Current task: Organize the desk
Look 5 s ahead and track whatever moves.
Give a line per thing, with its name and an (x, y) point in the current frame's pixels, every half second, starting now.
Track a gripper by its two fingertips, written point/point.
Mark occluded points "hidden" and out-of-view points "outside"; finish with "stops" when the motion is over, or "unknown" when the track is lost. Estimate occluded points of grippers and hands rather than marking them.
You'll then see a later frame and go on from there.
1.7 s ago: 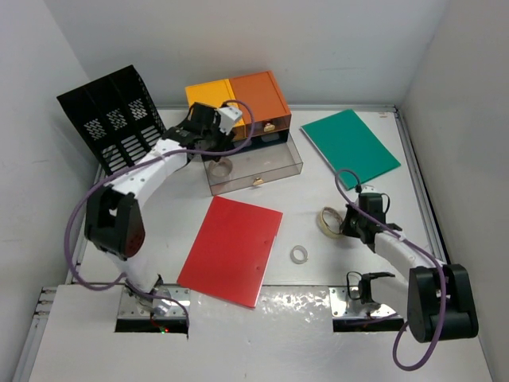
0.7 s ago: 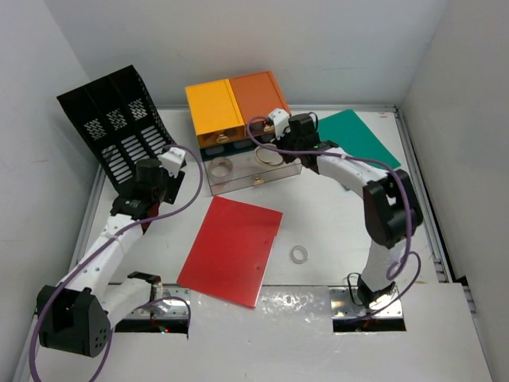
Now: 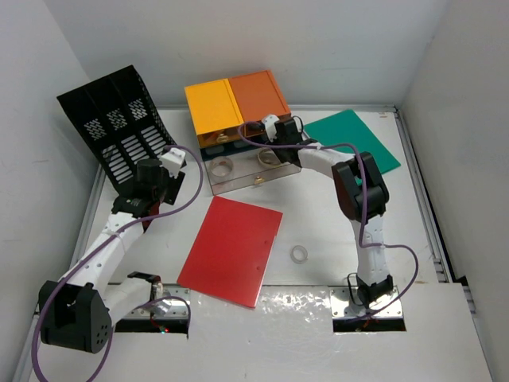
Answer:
small clear tape roll: (299, 255) (299, 255) (299, 255) (299, 255) hidden hidden hidden hidden hidden (249, 162) (246, 164)
robot's left gripper: (155, 181)/(171, 188) (156, 183)/(172, 189) (159, 186)/(174, 193) (161, 189)/(176, 197) (161, 189)/(176, 197) (162, 191)/(177, 198) (163, 192)/(178, 200) (164, 193)/(179, 201) (164, 195)/(179, 203) (156, 198)/(171, 205) (156, 196)/(171, 203)
robot's right gripper: (282, 152)/(283, 152) (273, 150)/(292, 138) (278, 193)/(302, 180) (284, 252)/(306, 237) (293, 257)/(302, 251) (289, 242)/(298, 235) (227, 166)/(236, 157) (244, 168)/(253, 162) (238, 169)/(255, 158) (258, 176)/(259, 175) (258, 184)/(258, 184)

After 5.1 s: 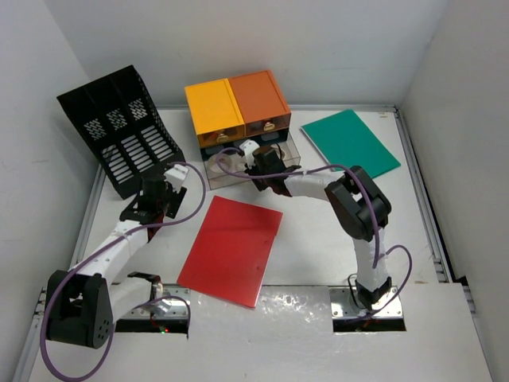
wide transparent drawer: (251, 161) (244, 143) (243, 138) stops
red folder: (231, 251) (231, 251) (231, 251) (231, 251) (231, 251) (230, 252) (227, 252) (223, 250) (228, 243) (239, 236) (242, 235)
robot's left gripper: (156, 196)/(171, 202) (156, 196)/(171, 203) (156, 196)/(172, 203) (189, 196)/(200, 209) (220, 228)/(223, 247) (205, 231)/(209, 250) (205, 227)/(210, 244) (207, 221)/(212, 239) (234, 202)/(240, 232) (260, 235)/(259, 266) (272, 230)/(275, 260)
robot's right gripper: (257, 179)/(257, 178) (254, 153)/(254, 153) (256, 154)/(257, 154) (261, 168)/(279, 158) (265, 216)/(280, 204) (260, 219)/(267, 212) (264, 218)/(266, 217) (263, 215)/(263, 215) (271, 208)/(271, 208) (285, 203)/(285, 203) (286, 198)/(286, 198)

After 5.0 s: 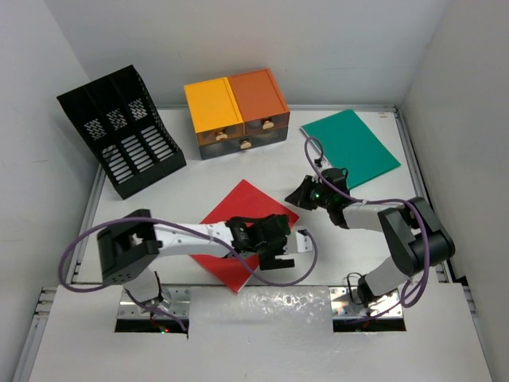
red folder: (242, 235) (242, 235) (237, 232) (229, 230) (221, 228) (213, 226) (209, 219) (209, 204) (206, 151) (117, 89) (46, 54)
robot's left gripper: (272, 230)/(275, 260) (271, 227)/(275, 256) (263, 226)/(267, 253) (259, 222)/(264, 249) (252, 218)/(259, 244) (245, 215)/(251, 242) (232, 218)/(235, 231) (226, 214)/(227, 217) (209, 150)/(213, 153) (128, 114)/(133, 114) (67, 83)/(72, 81)
robot's right gripper: (286, 199)/(286, 199) (285, 200)/(291, 201) (276, 206)/(286, 206) (275, 211)/(278, 211) (269, 221)/(270, 221) (264, 214)/(264, 214) (256, 212)/(256, 212) (256, 205)/(267, 205) (279, 181)/(301, 178) (280, 188)/(302, 184) (281, 196)/(303, 191)

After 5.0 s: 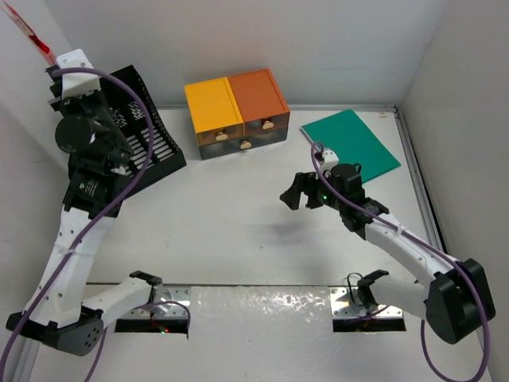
red folder: (46, 54) (36, 59) (56, 64) (51, 39) (52, 52) (78, 87) (90, 102) (94, 105) (95, 106) (95, 104) (95, 102)
robot's left gripper: (67, 83)/(72, 81) (56, 75)/(60, 74) (66, 79)/(71, 79) (61, 55)/(66, 54) (59, 67)/(63, 67) (77, 93)/(81, 92) (95, 109)/(99, 109) (99, 110)/(102, 110) (99, 111)/(103, 111) (100, 110)/(103, 109) (98, 103)/(109, 103)
robot's right gripper: (281, 196)/(303, 191) (287, 195)/(309, 188) (289, 196)/(312, 189) (291, 192)/(315, 186) (289, 189)/(313, 185) (287, 189)/(311, 185) (284, 188)/(308, 185) (284, 186)/(307, 183) (283, 185)/(307, 183) (284, 184)/(308, 181) (286, 183)/(311, 179)

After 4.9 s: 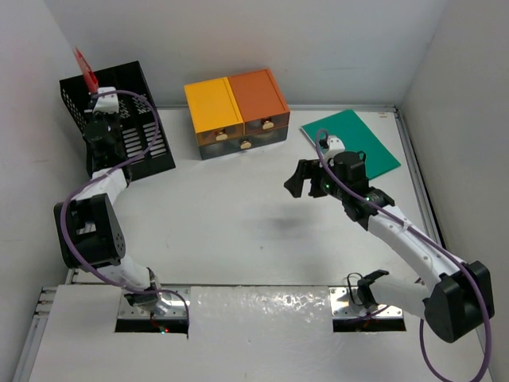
red folder: (95, 101) (95, 104) (95, 106) (95, 107) (94, 107) (93, 109) (95, 117) (101, 119) (121, 120) (131, 120) (127, 118)
black file rack: (118, 124) (118, 124) (118, 124) (118, 124) (117, 124) (114, 124) (114, 123) (115, 123) (139, 122) (153, 122) (152, 121)
robot's left gripper: (101, 103)/(105, 103) (93, 103)/(110, 102) (99, 106)/(104, 106) (97, 106)/(102, 106) (96, 106)/(100, 106) (96, 105)/(101, 105) (98, 103)/(102, 103) (106, 105)/(110, 105) (124, 103)/(128, 103) stops
robot's right gripper: (286, 183)/(310, 180) (280, 184)/(304, 180) (184, 150)/(206, 137) (173, 156)/(184, 151) (173, 167)/(187, 161) (183, 179)/(197, 172) (191, 182)/(206, 174) (221, 191)/(236, 182) (235, 190)/(252, 179) (238, 193)/(256, 182) (242, 194)/(261, 182)

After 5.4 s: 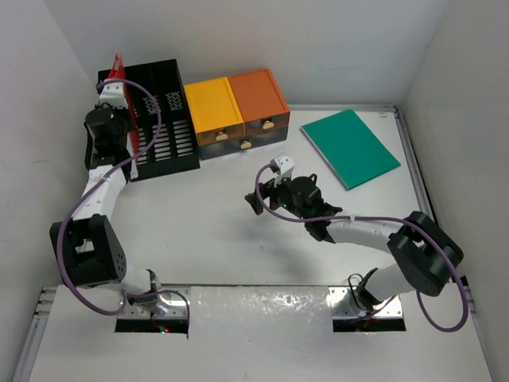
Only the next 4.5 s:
red folder: (126, 115) (125, 114) (119, 105) (117, 99) (118, 97) (118, 89) (121, 91) (128, 106) (130, 115) (130, 115)
robot's left gripper: (123, 106)/(128, 106) (121, 105)/(126, 105) (111, 103)/(116, 102) (112, 109)/(117, 109) (120, 112)/(124, 111) (117, 99)/(121, 99) (122, 103)/(126, 103) (125, 109)/(130, 109) (115, 109)/(141, 105) (117, 106)/(146, 103)
robot's right gripper: (246, 195)/(266, 183) (249, 194)/(269, 182) (251, 193)/(271, 182) (251, 193)/(271, 182) (252, 192)/(273, 181) (253, 192)/(273, 181) (252, 192)/(272, 181) (252, 193)/(272, 182) (264, 187)/(288, 178) (345, 165)/(358, 175)

